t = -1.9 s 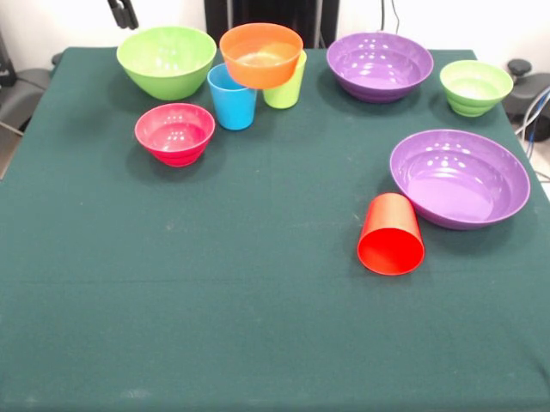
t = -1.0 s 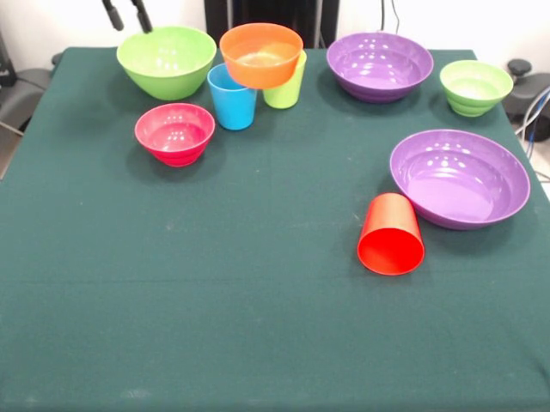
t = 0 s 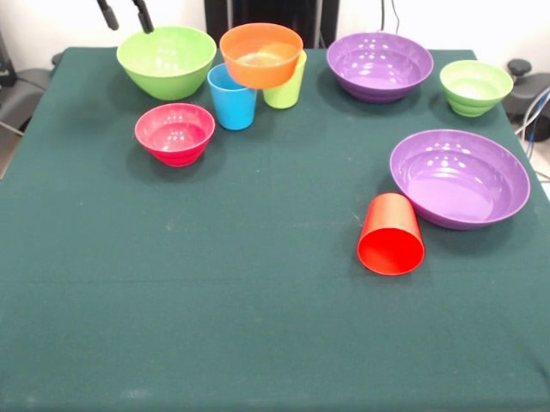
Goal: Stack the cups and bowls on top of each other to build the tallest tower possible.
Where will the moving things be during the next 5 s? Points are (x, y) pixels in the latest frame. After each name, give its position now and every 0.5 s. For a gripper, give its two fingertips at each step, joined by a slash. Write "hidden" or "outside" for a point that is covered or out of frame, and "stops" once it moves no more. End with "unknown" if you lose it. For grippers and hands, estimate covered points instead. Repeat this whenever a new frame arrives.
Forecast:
robot gripper: (115, 28)/(150, 32) (118, 33)/(153, 35) (125, 39)/(160, 42) (130, 42)/(164, 44) (112, 33)/(146, 37) (102, 32)/(137, 35) (109, 49)/(143, 51) (112, 60)/(147, 61) (107, 65)/(141, 68) (105, 64)/(139, 66) (92, 59)/(126, 62)

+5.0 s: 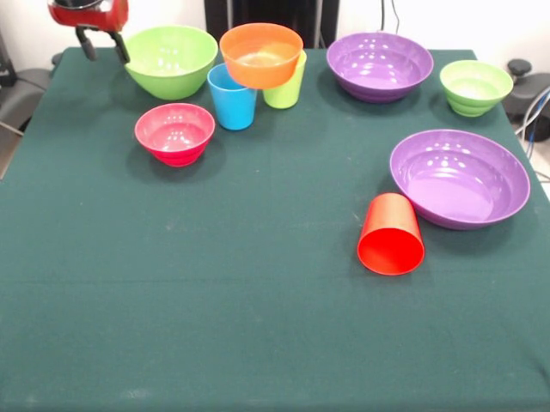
large green bowl: (168, 62) (168, 62) (169, 62) (172, 61) (173, 61) (175, 60) (177, 60) (179, 59) (184, 58) (193, 54) (197, 54)
robot gripper: (92, 59)/(126, 62) (94, 60)/(127, 63) (102, 61)/(135, 63) (116, 58)/(150, 60) (119, 58)/(152, 59) (120, 58)/(155, 60) (123, 59)/(158, 61) (127, 61)/(162, 63) (137, 67)/(171, 67) (154, 70)/(168, 64) (155, 70)/(168, 67)

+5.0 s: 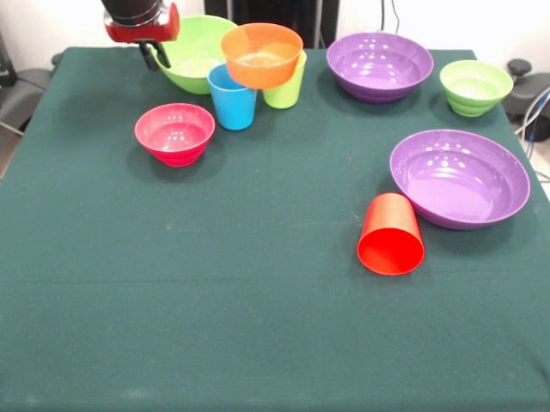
large green bowl: (197, 54) (201, 53) (196, 52) (185, 33) (183, 29) (180, 27) (187, 15) (201, 17) (228, 43) (252, 60) (254, 70)
blue cup: (233, 96) (233, 96) (241, 100) (255, 118) (252, 120) (246, 100) (218, 75) (184, 62) (153, 54) (123, 51) (102, 51)
orange bowl: (261, 56) (261, 56) (276, 67) (299, 115) (263, 148) (285, 134) (271, 134) (283, 133) (279, 133) (280, 136) (282, 143)
lime green cup: (282, 76) (282, 76) (282, 76) (282, 76) (282, 76) (282, 75) (282, 75) (282, 75) (287, 74) (304, 70) (305, 67)
robot gripper: (155, 70)/(168, 67) (158, 63)/(170, 62) (152, 42)/(164, 42) (136, 21)/(148, 21) (133, 16)/(145, 16) (130, 14)/(142, 14) (136, 0)/(147, 0) outside (175, 33)/(187, 32) (199, 61)/(211, 59) (201, 75)/(213, 73)

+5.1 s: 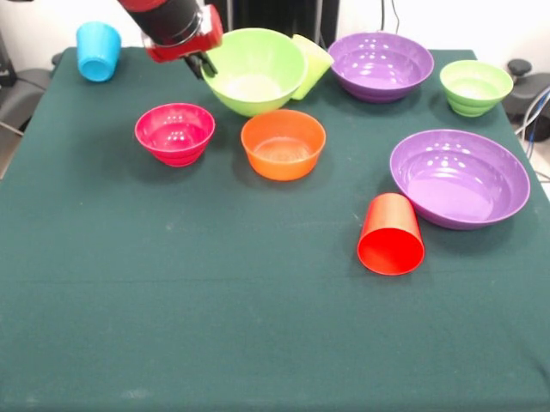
large green bowl: (254, 72) (251, 94) (245, 91) (244, 91) (242, 92) (241, 92) (239, 92) (235, 96) (182, 110) (137, 114) (125, 120)
blue cup: (98, 51) (94, 51) (100, 51) (107, 51) (111, 51) (112, 51) (112, 51) (112, 51) hidden (112, 51) (112, 51)
orange bowl: (283, 144) (289, 162) stops
lime green cup: (305, 67) (296, 67) (291, 69) (290, 69) (288, 69) (286, 70) stops
small red bowl: (174, 134) (174, 134) (170, 140) (169, 141) (167, 144) (164, 146) (163, 148) (159, 151) (123, 167) (94, 182) (90, 186)
robot gripper: (201, 78)/(213, 76) (199, 106)/(211, 104) (198, 112)/(212, 110) (198, 113)/(212, 111) (196, 116)/(212, 114) (193, 118)/(210, 117) (192, 119)/(208, 118) (187, 121)/(204, 120) (125, 118)/(141, 117) (75, 113)/(94, 112) (57, 113)/(100, 116)

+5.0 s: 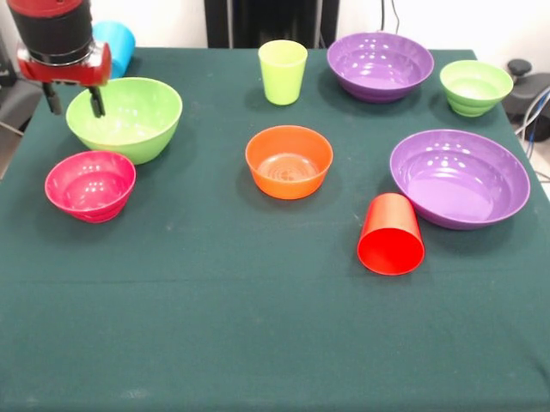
robot gripper: (57, 113)/(100, 116) (62, 117)/(105, 119) (93, 95)/(135, 96) (130, 81)/(172, 80) (172, 84)/(215, 82) (218, 89)/(259, 87) (246, 98)/(288, 95) (248, 124)/(290, 122) (241, 150)/(283, 150) (238, 160)/(280, 160) (236, 166)/(277, 166)

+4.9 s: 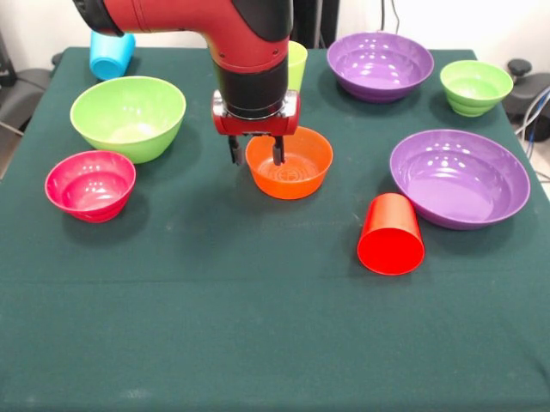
orange bowl: (289, 162) (289, 162) (289, 162) (289, 162) (289, 162) (275, 157) (272, 151) (266, 143) (265, 130) (277, 123) (278, 116)
robot gripper: (237, 164)/(278, 164) (231, 173)/(272, 174) (230, 177)/(272, 177) (230, 174)/(271, 172) (220, 154)/(260, 154) (227, 147)/(238, 147) (225, 140)/(236, 140) (220, 128)/(231, 128) (223, 107)/(235, 106) (241, 96)/(252, 95) (249, 88)/(260, 87)

